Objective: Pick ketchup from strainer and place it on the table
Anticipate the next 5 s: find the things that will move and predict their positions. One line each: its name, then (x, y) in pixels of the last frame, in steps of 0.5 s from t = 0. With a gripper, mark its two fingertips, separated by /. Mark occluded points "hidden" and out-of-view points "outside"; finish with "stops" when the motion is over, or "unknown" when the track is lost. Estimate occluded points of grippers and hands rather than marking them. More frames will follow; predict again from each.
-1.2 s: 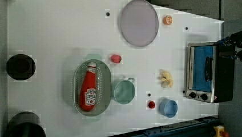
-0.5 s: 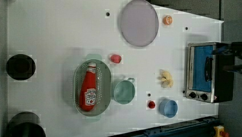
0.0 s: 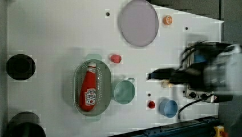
red ketchup bottle: (88, 89) (88, 89) (88, 89) (88, 89) (88, 89) (88, 89) (102, 81) (117, 71) (153, 44) (180, 52) (191, 59)
black robot gripper: (147, 79)/(150, 76) (101, 99)/(105, 100) (88, 97)/(92, 98) (85, 95)/(91, 95) (83, 94)/(92, 95) (81, 94)/(92, 94) (92, 85)/(102, 85) (105, 76)/(114, 76) (145, 48)/(154, 46) (174, 53)/(182, 51) (189, 56)/(196, 53)

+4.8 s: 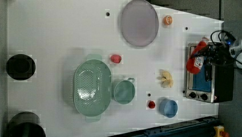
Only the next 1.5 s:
red ketchup bottle: (197, 57) (182, 61) (168, 65) (153, 69)
black robot gripper: (191, 57)/(199, 54) (186, 54)/(193, 51) (181, 51)/(186, 49) (176, 49)/(180, 46)

